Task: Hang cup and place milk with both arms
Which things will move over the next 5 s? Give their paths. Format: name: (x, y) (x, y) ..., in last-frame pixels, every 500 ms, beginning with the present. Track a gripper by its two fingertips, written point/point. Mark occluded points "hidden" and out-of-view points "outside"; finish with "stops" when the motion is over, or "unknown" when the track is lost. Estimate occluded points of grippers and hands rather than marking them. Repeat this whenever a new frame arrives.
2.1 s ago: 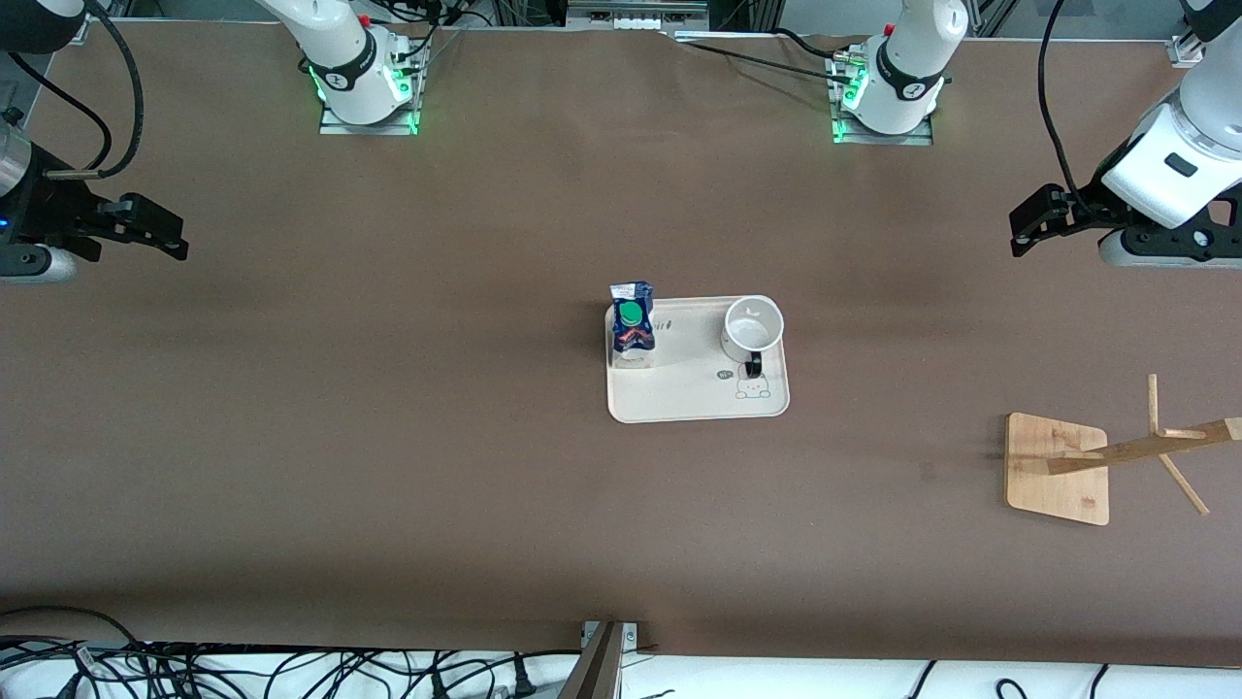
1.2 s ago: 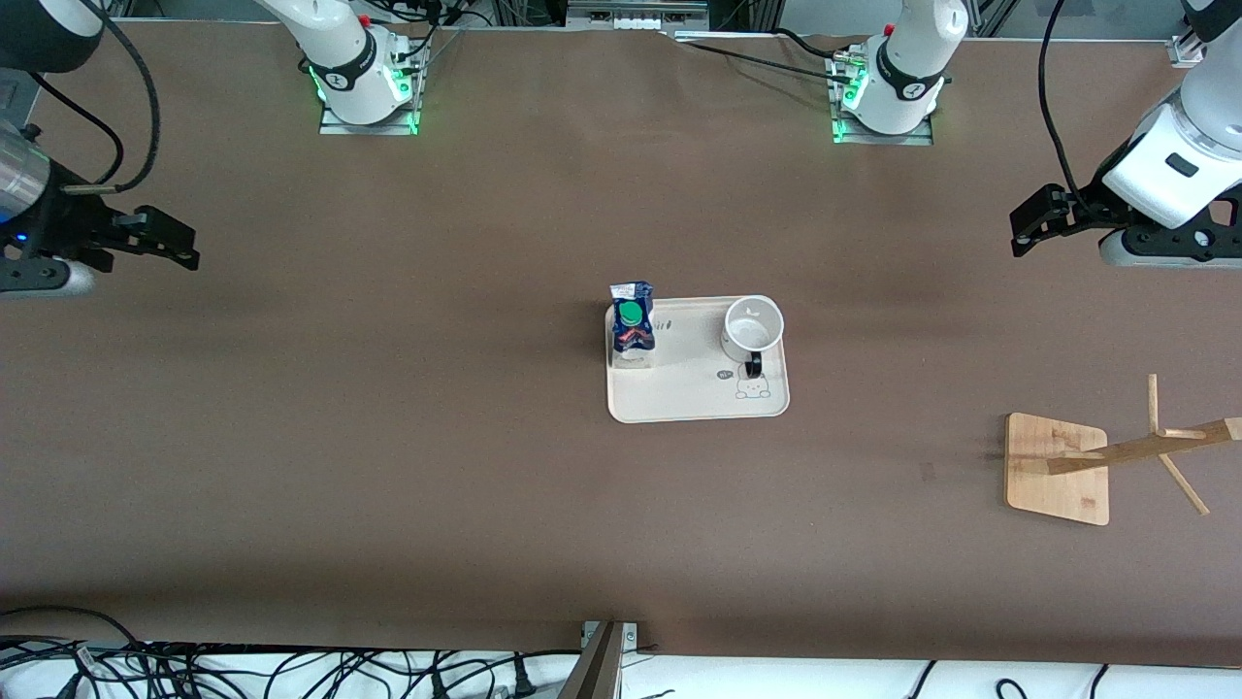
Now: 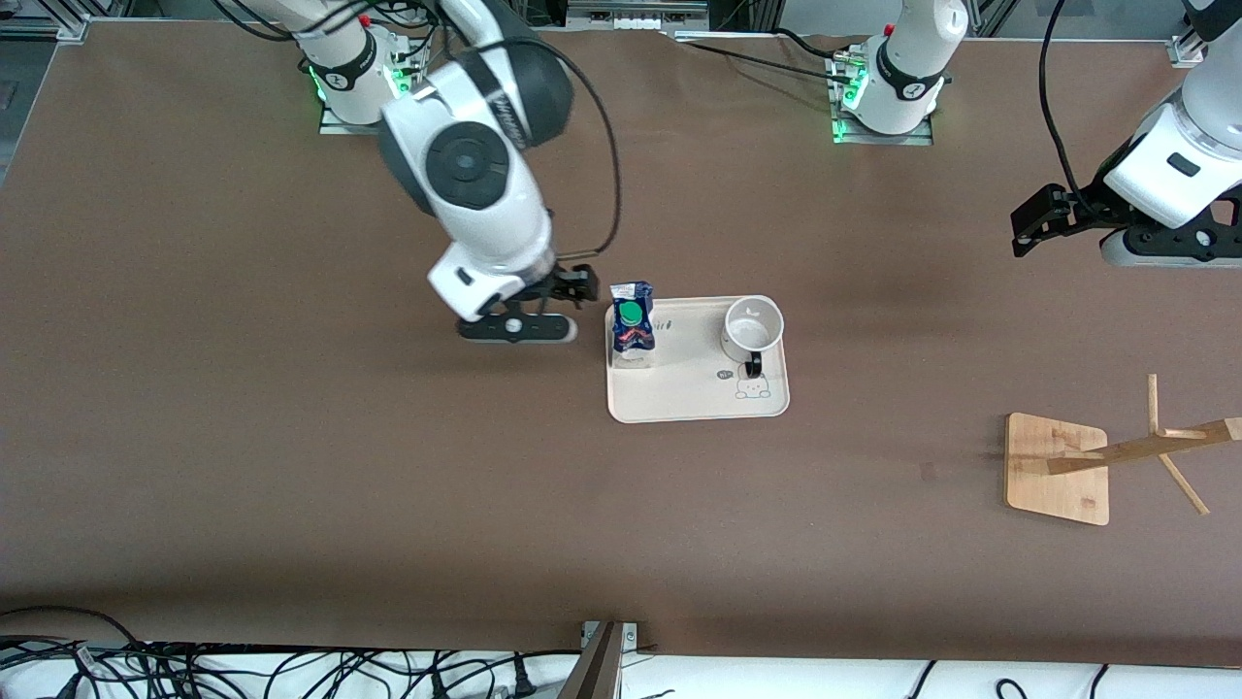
blue and white milk carton: (633, 324) (633, 324) (633, 324) (633, 324) (620, 326) (557, 347) (443, 375) (335, 378) (327, 367) (319, 357) (315, 349)
robot's left gripper: (1019, 250)/(1099, 251) (1019, 250)/(1099, 251) (1019, 250)/(1099, 251) (1020, 250)/(1100, 251) (1020, 249)/(1100, 251) (1016, 244)/(1096, 245) (986, 231)/(1062, 235) (883, 284)/(949, 293) (745, 314)/(804, 317) (704, 323)/(750, 320) (721, 332)/(729, 332)
robot's right gripper: (507, 302)/(572, 303) (592, 315)/(651, 317) (603, 309)/(661, 312) (613, 311)/(647, 313) (613, 311)/(639, 313) (540, 327)/(569, 327) (405, 365)/(434, 363) (271, 356)/(300, 354) (258, 339)/(286, 336) (272, 342)/(299, 340) (260, 342)/(308, 338)

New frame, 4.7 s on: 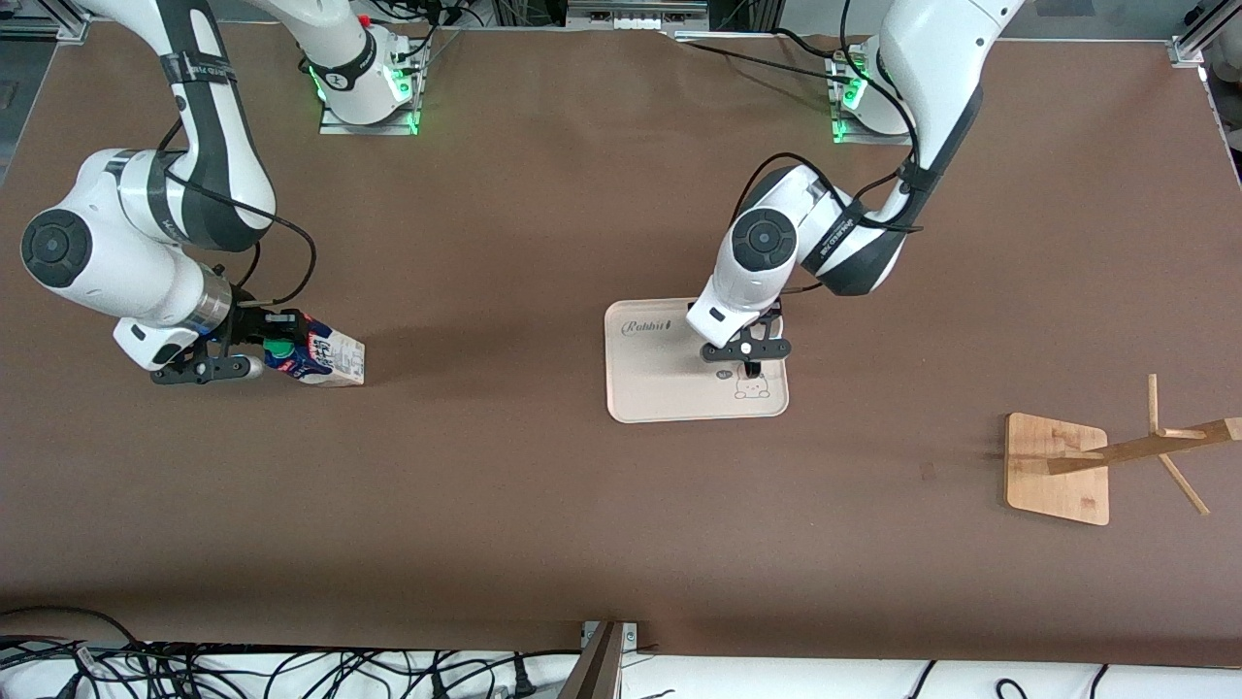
white smiley mug: (753, 330) (749, 337) (807, 351) (982, 374) (1072, 380) (1115, 390) (1126, 409) (1131, 425) (1137, 442) (1141, 455) (1137, 445)
robot's left gripper: (710, 326)/(744, 324) (722, 334)/(726, 333) (770, 345)/(774, 345) (969, 355)/(974, 355) (1059, 362)/(1064, 362) (1103, 370)/(1108, 371) (1109, 389)/(1113, 389) (1130, 377)/(1140, 376) (1093, 347)/(1155, 352) (1047, 295)/(1128, 309) (1027, 291)/(1109, 306)
robot's right gripper: (273, 342)/(301, 339) (253, 343)/(309, 338) (226, 335)/(288, 326) (147, 277)/(221, 264) (120, 239)/(199, 225) (121, 249)/(199, 236) (116, 257)/(193, 246) stops

